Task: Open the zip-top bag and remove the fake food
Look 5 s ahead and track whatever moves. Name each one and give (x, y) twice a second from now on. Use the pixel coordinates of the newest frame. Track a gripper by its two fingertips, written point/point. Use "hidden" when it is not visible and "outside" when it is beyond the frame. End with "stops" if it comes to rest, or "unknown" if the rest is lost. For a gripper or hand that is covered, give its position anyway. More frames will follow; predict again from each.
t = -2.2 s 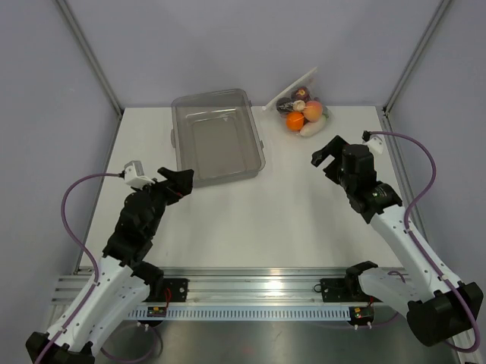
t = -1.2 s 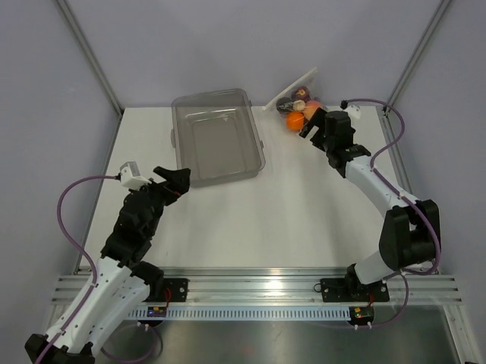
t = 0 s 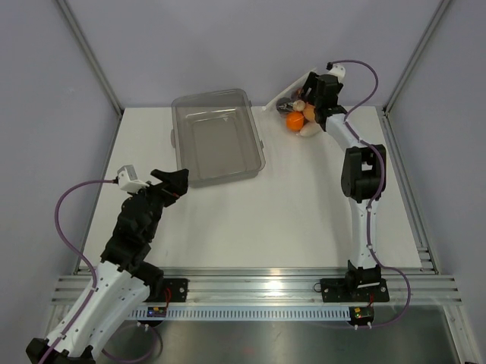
clear zip-top bag of fake food: (301, 105) (301, 105) (300, 106) (300, 107) (302, 120) (306, 139) (307, 163) (308, 180) (309, 187) stops
robot's left gripper: (169, 181)/(186, 170) (168, 181)/(186, 169) (168, 181)/(186, 169) (169, 181)/(186, 169) (171, 182)/(189, 170) (176, 180)/(194, 170) (187, 177)/(206, 170) (195, 175)/(214, 171) (216, 185)/(235, 184) (222, 180)/(242, 182) (223, 176)/(242, 179)
robot's right gripper: (304, 90)/(321, 96) (304, 93)/(314, 97) (300, 92)/(312, 95) (305, 98)/(305, 98) (308, 107)/(308, 107) (316, 129)/(316, 129) (318, 151)/(318, 151) (322, 173)/(322, 173) (324, 183)/(324, 183) (320, 179)/(331, 185) (321, 177)/(336, 185)

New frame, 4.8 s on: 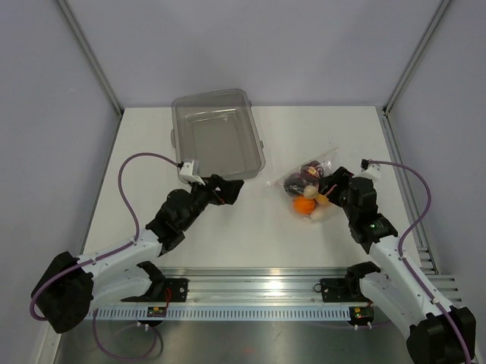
robot's left gripper: (223, 178)/(242, 180) (222, 173)/(241, 176) (219, 172)/(239, 175) (215, 171)/(236, 173) (211, 171)/(232, 172) (210, 171)/(232, 172) (210, 171)/(231, 172) (210, 174)/(231, 174) (217, 172)/(238, 174) (231, 170)/(252, 178) (255, 174)/(276, 189)
robot's right gripper: (320, 179)/(334, 187) (323, 162)/(339, 171) (314, 149)/(330, 162) (294, 144)/(312, 160) (291, 153)/(309, 167) (289, 160)/(303, 171) (291, 163)/(301, 171) (297, 167)/(303, 171) (302, 166)/(302, 166) (301, 160)/(301, 160) (297, 160)/(297, 160)

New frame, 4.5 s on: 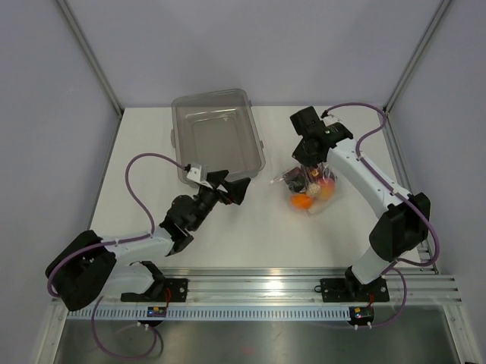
clear zip-top bag of fake food: (310, 187) (305, 186) (299, 185) (295, 185) (291, 186) (280, 188) (275, 190) (274, 193) (267, 195) (267, 199) (265, 199)
robot's left gripper: (228, 171)/(249, 177) (252, 171)/(273, 186) (256, 178)/(277, 193) (253, 176)/(275, 189) (257, 178)/(273, 188) (263, 175)/(264, 176) (261, 174)/(262, 175) (260, 176)/(261, 177) (256, 174)/(257, 175) (255, 179)/(255, 180) (254, 179)/(255, 180)
robot's right gripper: (301, 161)/(301, 161) (297, 160)/(297, 160) (294, 158)/(294, 158) (292, 162)/(292, 162) (289, 163)/(289, 163) (286, 162)/(286, 162) (285, 158)/(294, 163) (279, 160)/(300, 156) (270, 175)/(285, 158) (262, 177)/(271, 161) (257, 178)/(261, 169)

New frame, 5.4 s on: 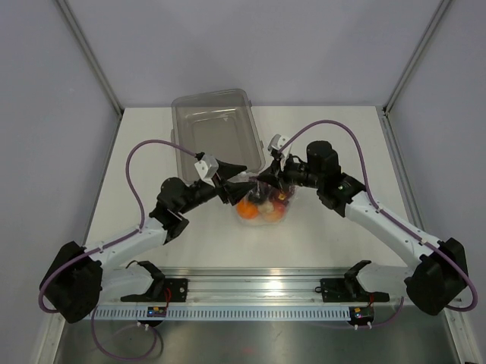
clear zip-top bag of fake food: (264, 199) (261, 203) (261, 204) (261, 205) (259, 205) (259, 206) (262, 208) (263, 209) (260, 208) (250, 205) (239, 203)
robot's left gripper: (247, 168)/(256, 182) (245, 167)/(255, 183) (250, 174)/(254, 181) (252, 174)/(257, 185) (255, 180)/(255, 180) (257, 183)/(257, 183) (262, 187)/(262, 187) (265, 189)/(265, 189) (261, 185)/(261, 185) (251, 179)/(251, 179) (232, 172)/(232, 172)
robot's right gripper: (258, 176)/(258, 176) (258, 179)/(258, 179) (260, 180)/(260, 180) (261, 180)/(261, 180) (261, 179)/(261, 179) (257, 186)/(261, 174) (256, 188)/(260, 174) (256, 182)/(257, 180) stops

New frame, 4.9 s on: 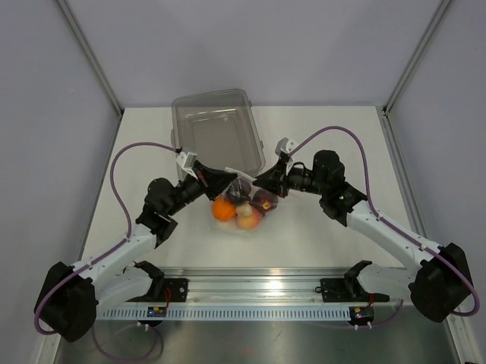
clear zip-top bag of fake food: (242, 202) (229, 204) (216, 203) (204, 202) (197, 199) (216, 199) (217, 195) (228, 203) stops
robot's left gripper: (236, 173)/(236, 173) (218, 172)/(218, 172) (200, 172)/(200, 172) (182, 171)/(182, 171) (181, 169)/(181, 169) (202, 171)/(202, 171) (210, 172)/(210, 172) (216, 174)/(216, 174) (221, 177)/(221, 177) stops
robot's right gripper: (254, 181)/(254, 180) (253, 182)/(253, 181) (253, 183)/(253, 182) (252, 184)/(253, 183) (251, 190)/(256, 179) (253, 184)/(263, 168) (258, 179)/(270, 164) (259, 171)/(272, 160) (259, 166)/(273, 159) (258, 164)/(274, 163) (257, 173)/(270, 179)

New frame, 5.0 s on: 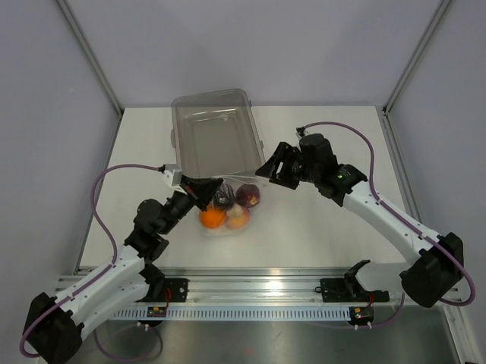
clear zip-top bag of fake food: (230, 203) (232, 205) (233, 204) (233, 204) (233, 204) (243, 200) (257, 194) (272, 189) (282, 187) stops
robot's left gripper: (222, 178)/(222, 178) (223, 179)/(223, 179) (228, 179)/(228, 179) (228, 179)/(228, 179) (228, 179)/(228, 179) (228, 179)/(228, 179) (222, 174)/(232, 179) (223, 171)/(240, 175) (228, 175)/(246, 175) (244, 181)/(259, 181) (253, 187)/(266, 185)
robot's right gripper: (257, 173)/(270, 179) (259, 169)/(271, 169) (257, 178)/(270, 167) (253, 178)/(262, 167) (252, 180)/(259, 170) (253, 179)/(253, 179) (266, 174)/(266, 174) (293, 169)/(293, 169) (292, 169)/(292, 169) (287, 169)/(287, 169) (286, 168)/(286, 168)

